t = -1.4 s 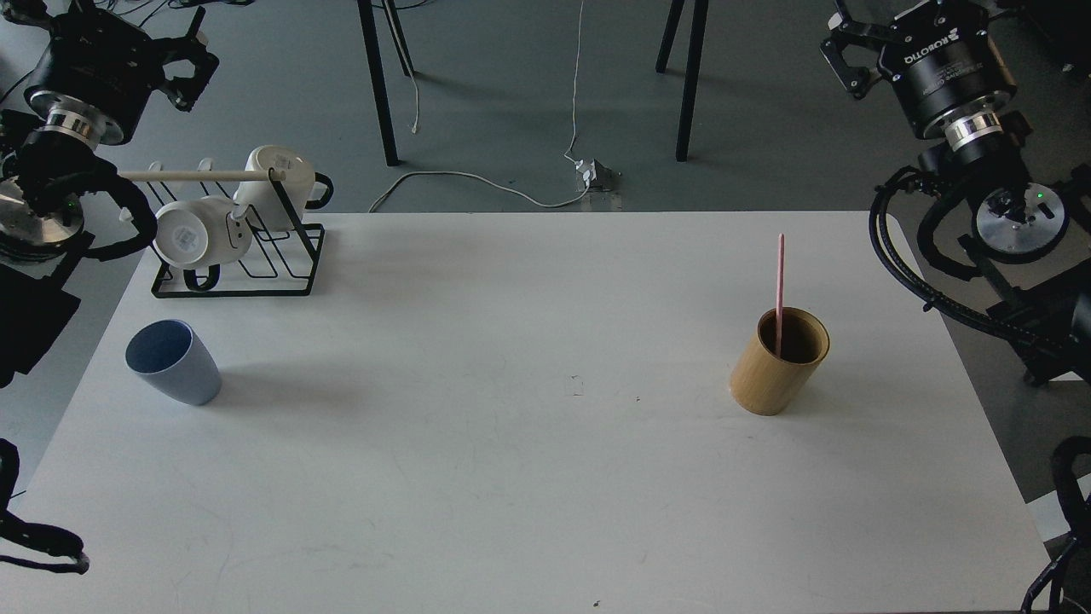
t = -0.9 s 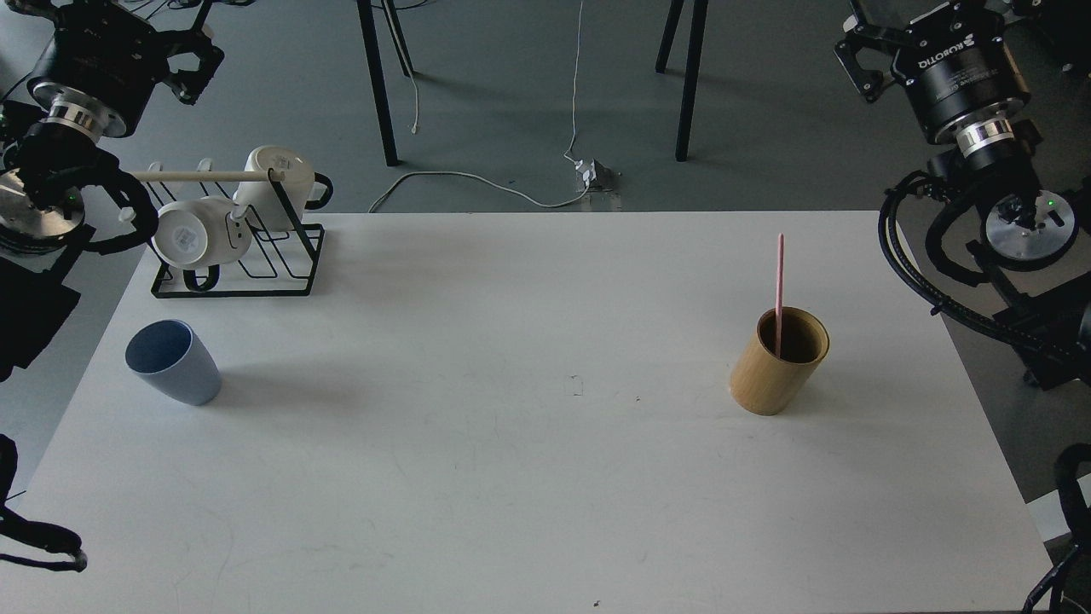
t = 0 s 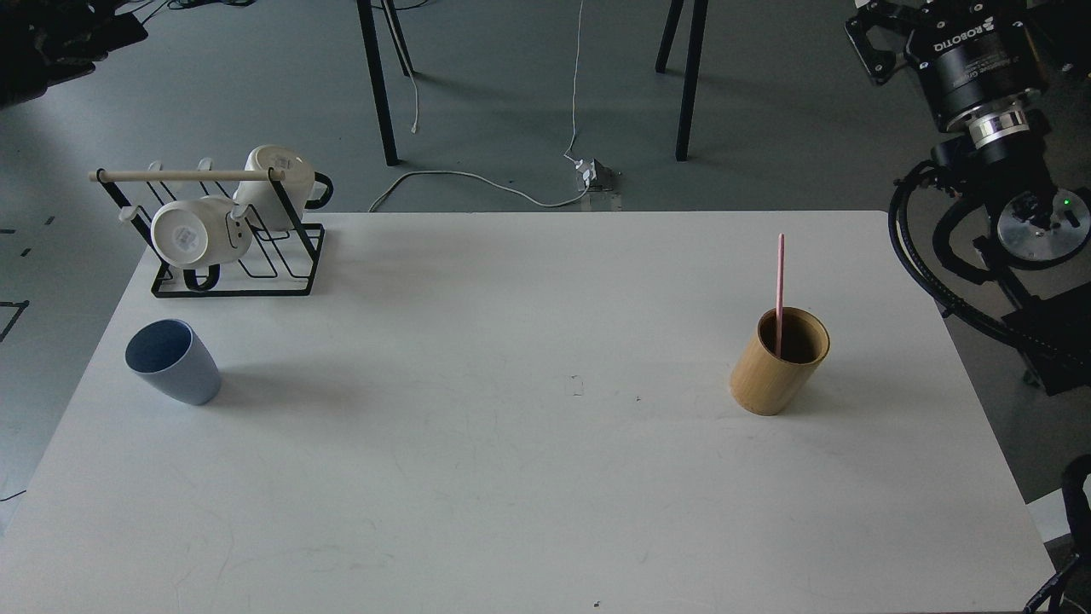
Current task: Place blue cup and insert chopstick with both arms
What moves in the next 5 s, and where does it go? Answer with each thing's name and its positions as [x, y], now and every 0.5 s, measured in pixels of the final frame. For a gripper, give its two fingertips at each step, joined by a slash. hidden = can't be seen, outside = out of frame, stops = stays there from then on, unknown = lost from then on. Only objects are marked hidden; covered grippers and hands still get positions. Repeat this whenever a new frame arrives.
blue cup: [174, 362] [174, 362] [174, 362] [174, 362] [219, 340] [400, 343] [554, 356] [551, 367] [549, 377] stops
robot's left gripper: outside/[144, 15] [140, 215]/[72, 212] [147, 307]/[93, 300] [154, 345]/[138, 342] [184, 321]/[180, 320] [358, 263]/[356, 261] [542, 318]/[540, 315] [554, 342]/[549, 331] [557, 343]/[546, 322] [595, 178]/[557, 170] outside/[417, 12]
robot's right gripper: outside outside outside/[874, 2] outside/[874, 3] outside outside outside outside outside outside [946, 33]/[960, 93]

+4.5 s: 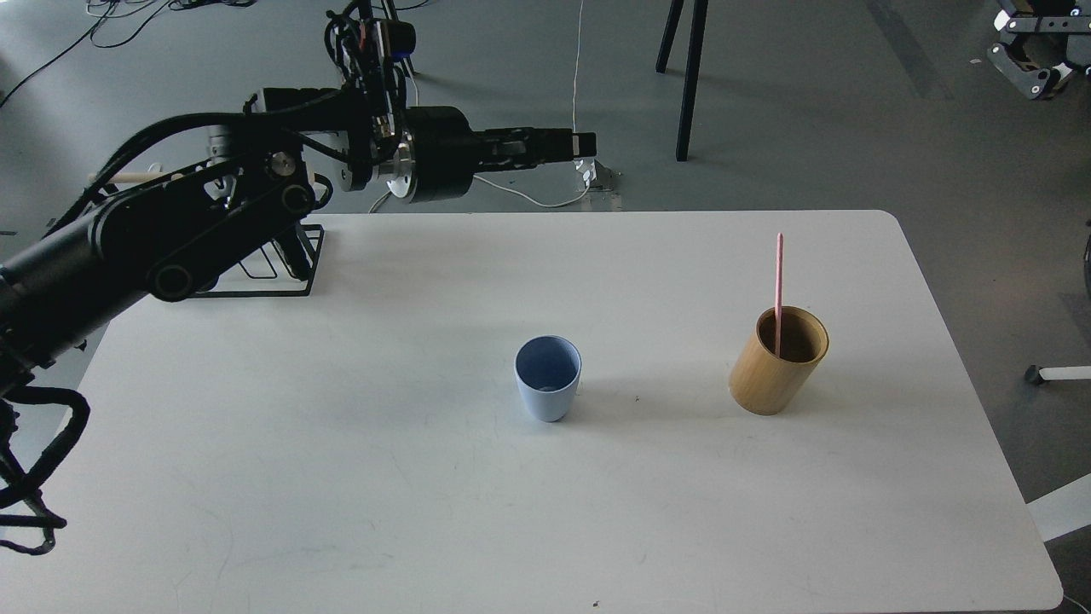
pink chopstick: [779, 314] [779, 314] [779, 314] [778, 314] [774, 316] [769, 314] [813, 174] [688, 147] [584, 237] [547, 302] [546, 323]
robot's left gripper: [589, 152]/[548, 153] outside outside/[342, 12] outside/[355, 13] outside/[334, 15] outside/[332, 13] outside outside outside outside outside
robot's right gripper: outside [930, 57]/[954, 107] [813, 239]/[855, 234] [773, 284]/[799, 280] [756, 284]/[767, 281] [761, 279]/[761, 279] [832, 140]/[832, 140] [610, 102]/[610, 102] [536, 202]/[536, 202] [527, 285]/[527, 284] [521, 291]/[538, 282]

